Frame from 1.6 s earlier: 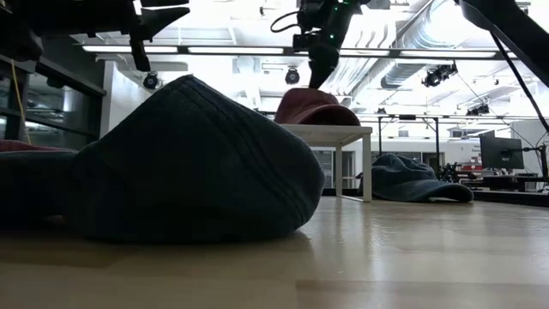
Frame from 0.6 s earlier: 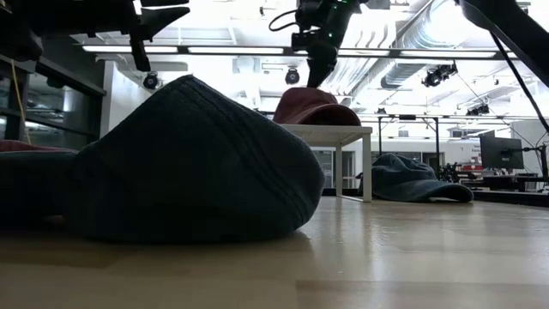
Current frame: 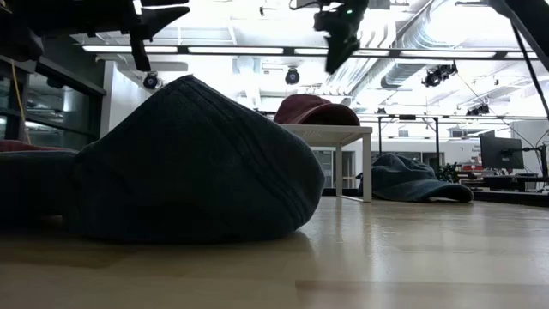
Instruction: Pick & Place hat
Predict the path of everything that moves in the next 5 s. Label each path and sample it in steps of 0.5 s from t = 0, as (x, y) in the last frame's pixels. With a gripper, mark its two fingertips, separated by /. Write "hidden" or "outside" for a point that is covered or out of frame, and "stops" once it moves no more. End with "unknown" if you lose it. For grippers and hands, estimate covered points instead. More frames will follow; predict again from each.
robot's left gripper: (189, 6)/outside (189, 6)/outside (189, 10)/(188, 3) (191, 31)/(192, 24) (192, 55)/(193, 49) stops
robot's right gripper: (326, 73)/(330, 75) (356, 80)/(362, 83) (357, 97)/(362, 100) (369, 123)/(378, 125) (378, 129)/(384, 130) (378, 141)/(377, 143) (380, 141)/(379, 143) (401, 148)/(399, 152) (409, 157)/(403, 159) (401, 158)/(395, 159) (396, 158)/(391, 159)

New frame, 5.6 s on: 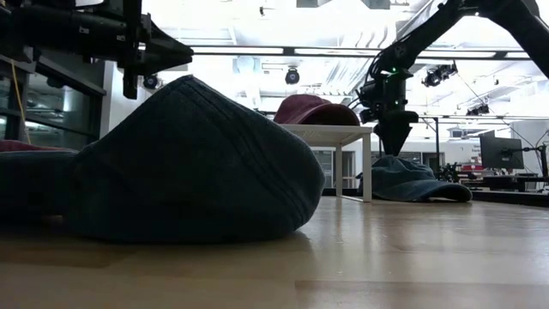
blue denim cap: (409, 180) (409, 181) (410, 181) (411, 180) (387, 169) (382, 148) (385, 126) (385, 103) (370, 75) (352, 50) (334, 32)
robot's left gripper: (193, 57)/(194, 51) (193, 57)/(194, 51) (193, 57)/(194, 51) (193, 57)/(194, 51) (193, 57)/(194, 51) (193, 53)/(194, 48) (194, 50)/(195, 44) (194, 50)/(195, 44) (194, 50)/(195, 44) (197, 42)/(198, 36) (200, 42)/(207, 28)
robot's right gripper: (395, 158)/(388, 160) (399, 164)/(391, 167) (394, 165)/(390, 166) (400, 164)/(400, 164) (388, 141)/(388, 142) (375, 115)/(375, 115) (379, 99)/(379, 99) (384, 76)/(384, 75) (374, 47)/(374, 47) (361, 17)/(361, 17) outside/(344, 0)

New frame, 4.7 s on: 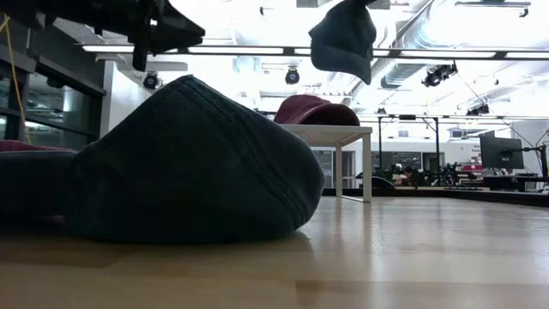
blue denim cap: (343, 39) (327, 26) (317, 26) (309, 31) (301, 39) (294, 53) (286, 66) (274, 77) (260, 76) (256, 76) (254, 77)
robot's left gripper: (203, 40)/(205, 33) (203, 30)/(212, 13) (225, 5)/outside outside outside outside (258, 6)/outside (258, 8)/outside (257, 13)/(253, 5) (257, 13)/(254, 4) (253, 14)/(252, 12)
robot's right gripper: (353, 10)/(353, 10) outside outside outside outside (306, 10)/(306, 12) (295, 3)/(295, 5) (278, 21)/(279, 23) (263, 11)/(264, 13) stops

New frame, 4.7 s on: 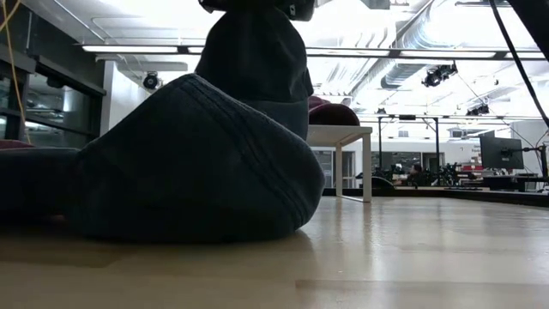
blue denim cap: (255, 76) (253, 77) (254, 76) (260, 67) (261, 44) (258, 38) (255, 47) (249, 56) (244, 66) (243, 75) (241, 79)
robot's left gripper: (256, 12)/(254, 6) (252, 12)/(252, 12) (251, 13)/(251, 13) (254, 7)/(254, 7) outside outside (259, 1)/(259, 1) (255, 12)/(255, 11) (246, 28)/(246, 28) (250, 42)/(250, 41) (246, 46)/(246, 46)
robot's right gripper: (261, 11)/(262, 13) (261, 11)/(262, 13) (261, 3)/(262, 10) outside outside outside outside outside outside outside (356, 2)/(358, 4)

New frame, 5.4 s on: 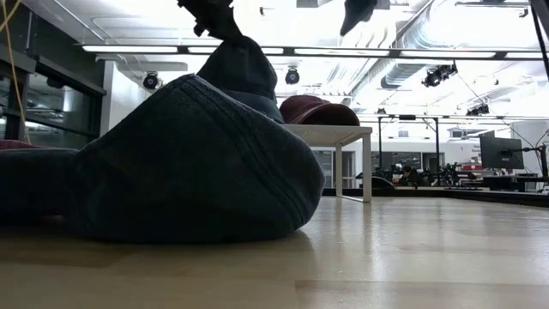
blue denim cap: (239, 80) (239, 80) (239, 85) (239, 90) (237, 92) (240, 95) (241, 98) (241, 100) stops
maroon cap: (316, 111) (316, 111) (315, 110) (314, 110) (315, 114) (335, 142) (352, 160) (368, 173) (384, 186) stops
small white shelf: (296, 158) (296, 158) (291, 158) (287, 157) (278, 156) stops
robot's left gripper: (245, 47)/(246, 47) (246, 47)/(246, 47) (248, 60)/(248, 60) (244, 65)/(245, 65) (242, 67)/(242, 67) (241, 74)/(241, 74) (240, 78)/(240, 78) (235, 79)/(235, 79) (232, 85)/(232, 85) stops
robot's right gripper: (342, 35)/(342, 37) (351, 77)/(351, 77) (364, 118)/(364, 118) (358, 134)/(358, 134) (348, 123)/(348, 123) (340, 113)/(340, 113) (343, 102)/(343, 102) (320, 83)/(320, 83) (314, 82)/(314, 82) (297, 93)/(296, 93) (281, 111)/(276, 104)

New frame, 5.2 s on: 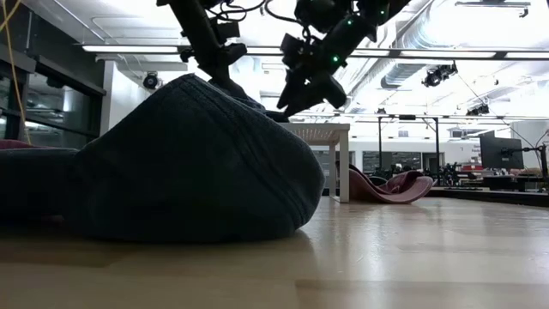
robot's left gripper: (229, 88)/(229, 88) (230, 89)/(230, 89) (230, 88)/(230, 88) (235, 87)/(235, 87) (237, 95)/(237, 95) (237, 95)/(238, 95) (238, 96)/(238, 96) (237, 97)/(238, 97) (237, 97)/(238, 97) (237, 90)/(244, 91) (229, 63)/(240, 63)
robot's right gripper: (283, 116)/(277, 108) (278, 121)/(275, 115) (272, 112)/(271, 111) (256, 93)/(256, 93) (280, 107)/(281, 105) (278, 111)/(277, 105) (272, 120)/(270, 113) (273, 119)/(272, 116) (270, 113)/(270, 113) (270, 110)/(270, 110) (272, 109)/(272, 109)

